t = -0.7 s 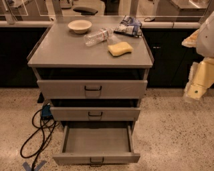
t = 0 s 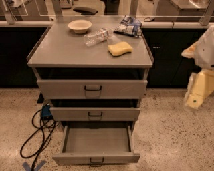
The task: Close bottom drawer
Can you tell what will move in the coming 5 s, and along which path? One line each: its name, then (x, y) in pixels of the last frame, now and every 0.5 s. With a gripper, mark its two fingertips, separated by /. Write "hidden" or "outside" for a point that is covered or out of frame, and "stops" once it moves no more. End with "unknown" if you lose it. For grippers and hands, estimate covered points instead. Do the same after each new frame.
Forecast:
robot gripper: (182, 54)/(188, 109) (189, 90)/(190, 142) (189, 106)/(190, 157) (188, 113)/(189, 165) (184, 134)/(185, 170) (178, 152)/(180, 170) (172, 147)/(175, 170) (168, 145)/(171, 170) (167, 147)/(170, 170) (162, 149)/(166, 170) (149, 152)/(155, 170)

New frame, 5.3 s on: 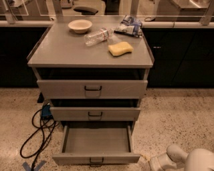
gray drawer with black handle: (97, 143) (97, 143) (97, 144) (97, 144) (97, 144) (97, 143) (97, 140) (97, 137) (97, 134) (98, 128) (98, 124)
robot gripper: (140, 155)/(148, 170) (141, 158)/(150, 170) (153, 165)/(161, 170) (150, 167)/(158, 170) (135, 162)/(144, 170) (132, 161)/(141, 170) (128, 158)/(138, 170) (126, 154)/(135, 170) (123, 150)/(133, 170) (122, 141)/(131, 165) (123, 133)/(131, 154)

